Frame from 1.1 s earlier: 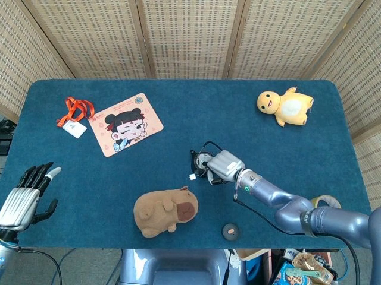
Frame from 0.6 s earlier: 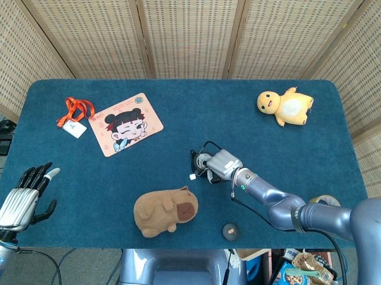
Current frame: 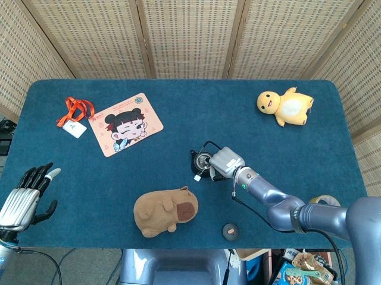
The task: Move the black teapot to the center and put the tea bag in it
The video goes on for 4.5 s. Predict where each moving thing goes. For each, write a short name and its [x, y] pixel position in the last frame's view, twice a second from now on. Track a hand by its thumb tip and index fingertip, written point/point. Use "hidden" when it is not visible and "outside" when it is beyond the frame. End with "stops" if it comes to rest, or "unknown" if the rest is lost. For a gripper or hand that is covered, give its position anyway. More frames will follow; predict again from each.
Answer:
left robot hand: [56, 201]/[60, 170] [56, 200]/[60, 169] [55, 201]/[58, 170] [55, 201]/[58, 170] [54, 200]/[58, 169] [52, 198]/[55, 167] [48, 196]/[49, 164] [42, 197]/[41, 165] [42, 206]/[42, 174] [43, 208]/[43, 176]
right robot hand: [211, 167]/[207, 160] [211, 166]/[207, 157] [211, 164]/[207, 156] [211, 168]/[206, 160] [211, 168]/[205, 159] [218, 162]/[212, 151] [237, 158]/[231, 143] [263, 166]/[265, 141] [287, 179]/[294, 153] [291, 185]/[299, 159]

